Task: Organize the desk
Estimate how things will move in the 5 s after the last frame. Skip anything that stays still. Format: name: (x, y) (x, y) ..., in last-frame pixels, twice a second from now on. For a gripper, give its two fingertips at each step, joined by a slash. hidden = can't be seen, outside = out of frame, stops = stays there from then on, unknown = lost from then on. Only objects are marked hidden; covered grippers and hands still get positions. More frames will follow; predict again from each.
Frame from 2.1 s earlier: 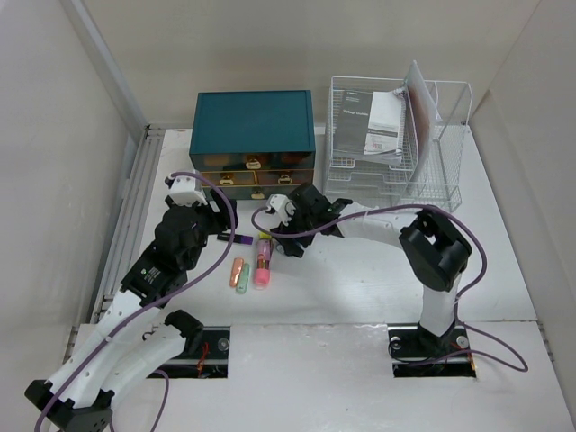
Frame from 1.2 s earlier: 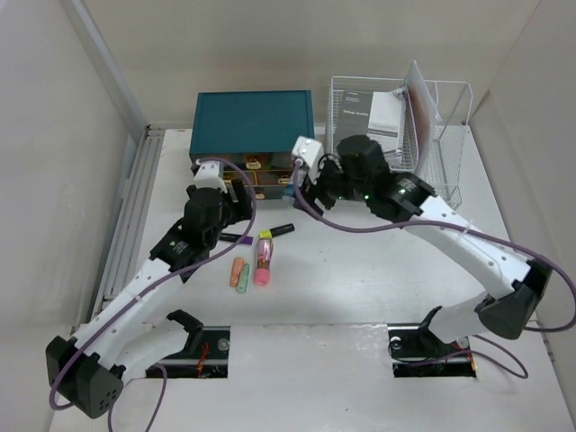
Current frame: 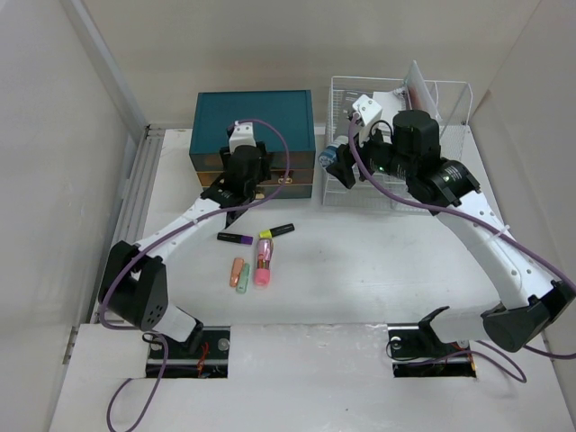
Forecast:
small blue-and-white jar: (331, 155) (331, 157) (313, 149) (293, 157) (274, 166) (278, 154) hidden hidden (289, 177) (290, 163) (291, 153)
wide transparent drawer: (253, 160) (250, 158) (248, 167) (247, 172) (246, 177) (246, 177) (246, 177) (246, 177) (247, 176) (251, 166) (253, 156)
robot's left gripper: (241, 164)/(259, 161) (245, 161)/(257, 159) (241, 175)/(254, 173) (242, 184)/(255, 182) (242, 190)/(254, 189) (241, 192)/(254, 191) (241, 192)/(254, 191) (241, 192)/(254, 191) (242, 192)/(255, 190) (248, 175)/(260, 173) (248, 161)/(260, 159)
robot's right gripper: (327, 167)/(346, 147) (327, 169)/(345, 150) (311, 158)/(328, 140) (289, 163)/(304, 147) (274, 170)/(294, 157) (272, 160)/(296, 153) (274, 172)/(298, 166) (273, 172)/(298, 165) (271, 164)/(299, 155) (311, 127)/(342, 121) (314, 145)/(344, 137)

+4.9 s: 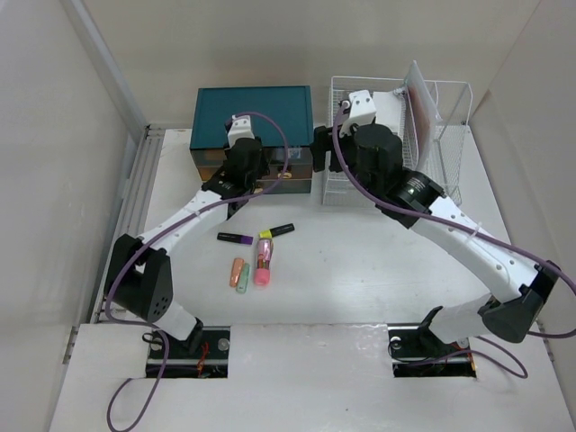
robot's left gripper: (248, 162)/(260, 159) (239, 176)/(272, 172) (229, 184)/(249, 180) (217, 186)/(234, 183) (214, 179)/(231, 176) (216, 178)/(233, 175) (220, 177)/(232, 175) (220, 180)/(232, 179) (220, 187)/(231, 185) (220, 193)/(231, 191) (220, 196)/(232, 194)
robot's right gripper: (313, 143)/(343, 135) (314, 152)/(343, 143) (310, 165)/(335, 153) (316, 168)/(338, 156) (317, 168)/(338, 156) (316, 168)/(338, 156) (316, 168)/(338, 156) (298, 209)/(308, 187) (298, 254)/(286, 233) (278, 255)/(261, 238) (278, 257)/(258, 245)

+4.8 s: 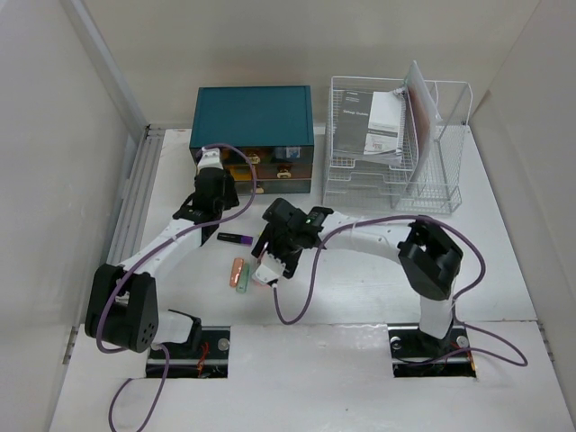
clear tube with pink cap: (263, 262) hidden hidden hidden hidden hidden (254, 173) (243, 165) (238, 169) (234, 186) (236, 189)
small yellow-tinted drawer: (226, 182) (227, 185) (227, 185) (227, 187) (228, 189) (228, 192) (228, 193) (229, 194) (229, 194) (229, 196) (231, 191)
robot's left gripper: (220, 194)/(232, 192) (220, 198)/(232, 196) (220, 199)/(232, 197) (221, 204)/(233, 202) (221, 205)/(233, 203) (222, 206)/(233, 204) stops
robot's right gripper: (280, 256)/(261, 243) (269, 262)/(254, 254) (272, 260)/(259, 250) (263, 212)/(259, 195) (290, 194)/(289, 178) (270, 186)/(272, 169) (255, 189)/(258, 173) (237, 176)/(242, 162) (232, 181)/(237, 168) (232, 184)/(239, 166) (262, 149)/(267, 141)

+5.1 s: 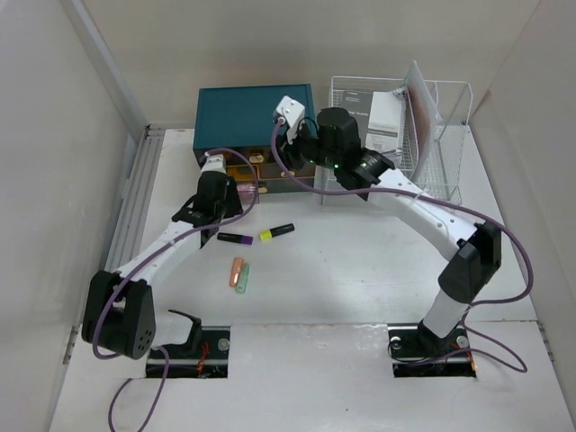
clear tube with pink cap: (237, 189) (234, 169) (231, 169) hidden (230, 170) stops
small yellow-tinted drawer: (231, 189) (229, 174) stops
small red-tinted drawer: (287, 170) (287, 170) (287, 170) (287, 170) (287, 170) (287, 170) (287, 170) (287, 170) (285, 179) (284, 184) (284, 185)
robot's left gripper: (226, 204)/(238, 202) (226, 184)/(238, 182) (226, 178)/(238, 176) (236, 182)/(264, 177) (264, 186)/(285, 184) (280, 170)/(301, 168) (280, 173)/(295, 171) (282, 173)/(294, 171) (280, 191)/(292, 190) (279, 195)/(291, 194) (279, 197)/(291, 196)
robot's right gripper: (270, 151)/(274, 144) (292, 172)/(297, 165) (297, 183)/(302, 175) (298, 190)/(307, 174) (316, 192)/(324, 177) (317, 203)/(325, 188) (320, 204)/(328, 189) (320, 203)/(328, 189) (317, 234)/(317, 216) (300, 263)/(292, 246) (281, 271)/(270, 260)

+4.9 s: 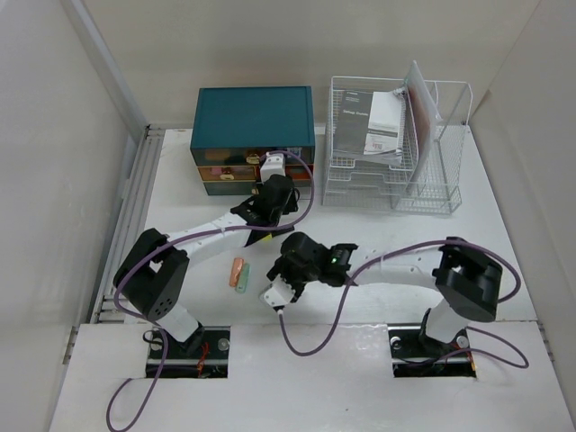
robot's right gripper: (286, 274)/(275, 262) (261, 273)/(249, 263) (250, 282)/(238, 274) (253, 291)/(241, 285) (244, 291)/(233, 284) (248, 293)/(237, 286) (249, 294)/(240, 288) (245, 289)/(237, 281) (243, 286)/(234, 278) (251, 293)/(241, 286) (260, 295)/(251, 290)

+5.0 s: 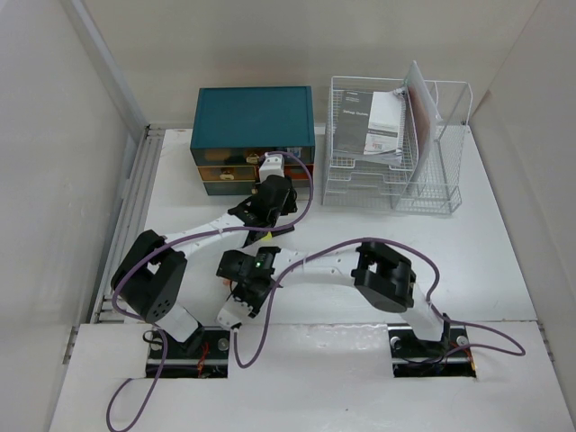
robot's right gripper: (260, 295)/(251, 289) (260, 293)/(248, 284) (268, 288)/(255, 279) (268, 281)/(254, 273) (265, 278)/(251, 271) (266, 279)/(251, 276) (273, 284)/(264, 283) (274, 287)/(266, 283) (288, 296)/(283, 289) (317, 241)/(317, 232) (343, 202)/(347, 193)

